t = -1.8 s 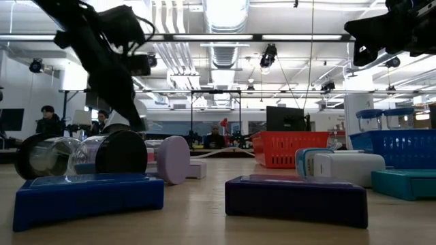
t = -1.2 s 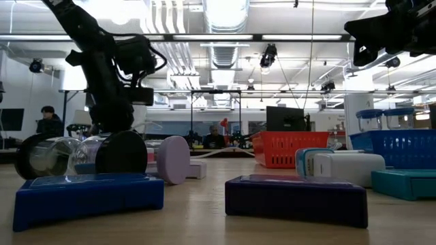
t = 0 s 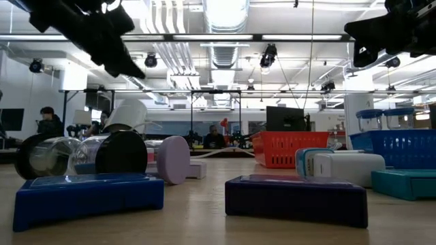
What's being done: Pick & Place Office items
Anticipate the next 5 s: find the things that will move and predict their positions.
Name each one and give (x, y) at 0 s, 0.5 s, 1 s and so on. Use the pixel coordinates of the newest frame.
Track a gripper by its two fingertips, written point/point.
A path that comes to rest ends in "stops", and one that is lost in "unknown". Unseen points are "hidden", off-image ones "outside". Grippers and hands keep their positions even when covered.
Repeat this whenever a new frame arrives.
robot's left gripper: (145, 78)/(145, 77) (135, 38)/(134, 38) (117, 44)/(117, 44) (113, 61)/(113, 61) (111, 67)/(111, 67) (111, 65)/(111, 65) (116, 59)/(116, 58) (119, 48)/(119, 48) stops
robot's right gripper: (345, 29)/(344, 29) (344, 29)/(344, 29) (344, 32)/(343, 32) (342, 33)/(342, 33) (333, 50)/(333, 50) (323, 45)/(323, 45) (310, 22)/(310, 22) (319, 28)/(319, 28) (350, 22)/(350, 22) (341, 29)/(341, 30) (397, 33)/(372, 51)

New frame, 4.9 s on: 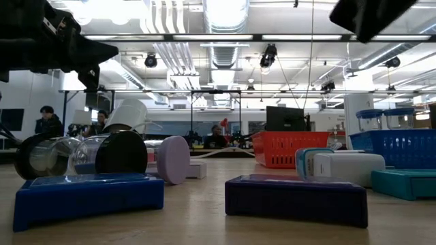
robot's left gripper: (118, 51)/(117, 50) (118, 51)/(117, 51) (117, 52)/(117, 52) (118, 53)/(118, 52) (118, 53)/(118, 52) (118, 53)/(118, 53) (118, 55)/(118, 55) (118, 55)/(118, 55) (118, 56)/(118, 55) (118, 56)/(118, 55) (111, 44)/(110, 44)
robot's right gripper: (385, 28)/(365, 45) (420, 34)/(380, 60) (421, 10)/(380, 42) (412, 27)/(377, 51) (406, 38)/(374, 58) outside outside outside outside outside (434, 82)/(418, 86)

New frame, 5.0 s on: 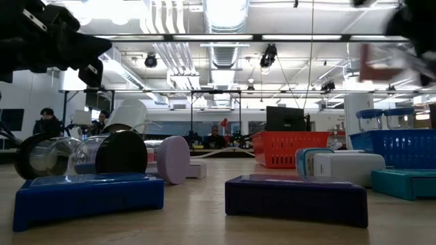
pink hourglass timer: (402, 63) (286, 44) (213, 39) (192, 50) (188, 49) (188, 48) (180, 42) (149, 28) (134, 21) (135, 23) (134, 33)
robot's left gripper: (111, 44)/(110, 44) (113, 25)/(112, 25) (137, 27)/(122, 16) (167, 36)/(146, 22) (183, 44)/(167, 34) (178, 47)/(170, 42) (174, 38)/(165, 32) (137, 31)/(125, 20) (126, 26)/(113, 14) (126, 27)/(114, 15) (125, 35)/(113, 24)
robot's right gripper: (434, 82)/(418, 86) (283, 53)/(281, 58) (224, 51)/(222, 57) (200, 61)/(201, 66) (199, 59)/(200, 65) (199, 58)/(201, 64) (201, 43)/(202, 54) outside outside outside outside

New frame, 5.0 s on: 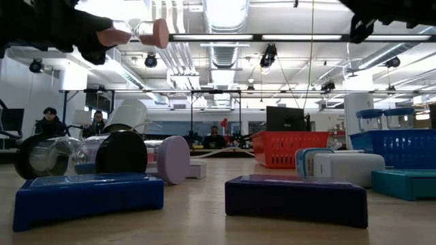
pink hourglass timer: (134, 33) (149, 1) (180, 10) hidden hidden hidden hidden hidden hidden hidden hidden
robot's left gripper: (125, 35)/(113, 24) (138, 3)/outside (167, 9)/outside outside outside outside outside outside outside outside outside
robot's right gripper: outside (342, 6)/(342, 6) (333, 19)/(333, 19) (327, 9)/(322, 5) outside outside outside outside outside outside outside

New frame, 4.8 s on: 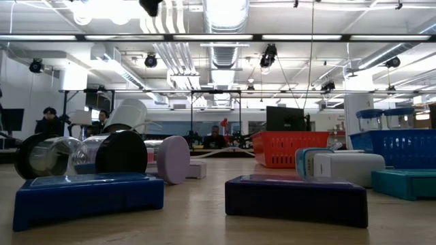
pink hourglass timer: hidden hidden (350, 26) (350, 33) (348, 25) (366, 37) (377, 74) (386, 114) (385, 128) (382, 131) (383, 131)
robot's left gripper: outside (140, 5)/(140, 5) (135, 29)/(135, 29) stops
robot's right gripper: outside outside (363, 10)/(351, 20) (366, 31)/(352, 40) (358, 5)/(347, 16) (379, 29)/(366, 37) (386, 67)/(368, 72) (396, 104)/(380, 107) (387, 126)/(374, 127) (385, 124)/(365, 127) (349, 72)/(336, 82)

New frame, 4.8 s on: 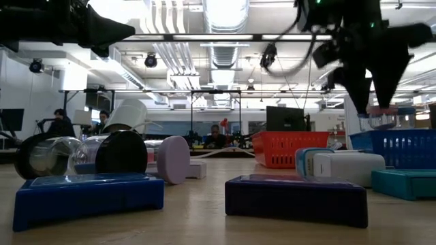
robot's right gripper: (382, 105)/(362, 111) (328, 2)/(320, 13) (348, 4)/(348, 4) outside (359, 9)/(359, 9) (350, 12)/(349, 13) (328, 34)/(328, 34) (395, 42)/(394, 42) outside/(410, 56) outside/(403, 115) outside/(419, 159)

